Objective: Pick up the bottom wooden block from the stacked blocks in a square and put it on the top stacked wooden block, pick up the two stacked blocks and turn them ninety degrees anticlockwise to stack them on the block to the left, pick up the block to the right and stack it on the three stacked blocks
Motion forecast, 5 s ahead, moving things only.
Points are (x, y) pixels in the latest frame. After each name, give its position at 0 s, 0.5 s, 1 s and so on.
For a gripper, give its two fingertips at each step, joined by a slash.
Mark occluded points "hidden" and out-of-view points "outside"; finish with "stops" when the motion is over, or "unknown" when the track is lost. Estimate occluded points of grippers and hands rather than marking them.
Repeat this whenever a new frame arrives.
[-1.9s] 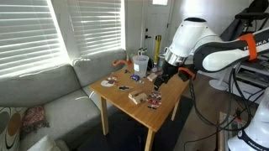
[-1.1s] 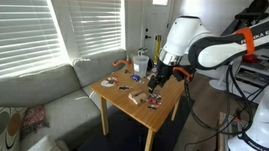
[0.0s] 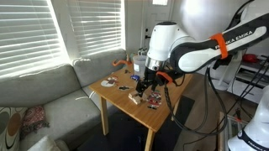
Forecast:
light wooden block: (140, 97) (140, 97) (140, 97) (140, 97) (140, 97) (140, 97) (140, 97) (141, 93) (141, 89) stops
gripper: (152, 90)/(141, 96) (149, 91)/(137, 97) (148, 91)/(136, 97) (147, 93)/(135, 98) (146, 93)/(134, 99) (145, 94)/(134, 100) (144, 95)/(134, 100) (144, 93)/(134, 98) (145, 88)/(135, 92) (145, 86)/(135, 90) (143, 87)/(133, 91)

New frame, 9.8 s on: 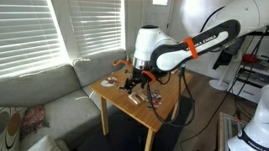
gripper: (141, 88)/(130, 93) (141, 89)/(130, 94) (141, 91)/(131, 95) (140, 89)/(130, 94) (137, 88)/(131, 96) (134, 90)/(133, 99) (133, 88)/(131, 97) (134, 90)/(135, 100) (134, 90)/(137, 99) (133, 90)/(138, 100) (131, 90)/(137, 99)

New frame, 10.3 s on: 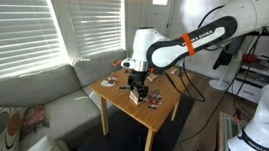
gripper: (132, 93)/(139, 101) (132, 93)/(139, 101) (132, 92)/(141, 101) (133, 90)/(141, 99) (137, 90)/(145, 99) (139, 91)/(148, 99) (138, 89)/(145, 98) (138, 88)/(145, 98) (138, 89)/(145, 98) stops

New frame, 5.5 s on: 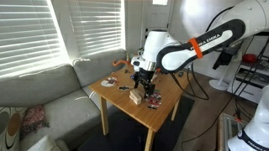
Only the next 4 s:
light wooden block: (141, 95) (140, 94) (139, 94) (139, 91) (138, 88) (138, 88) (138, 89) (136, 90) (135, 91)
gripper: (136, 88)/(145, 97) (135, 89)/(144, 98) (134, 90)/(142, 97) (134, 88)/(142, 96) (135, 83)/(143, 91) (134, 85)/(142, 94) (134, 86)/(141, 95) (133, 86)/(140, 95) (131, 88)/(138, 97)

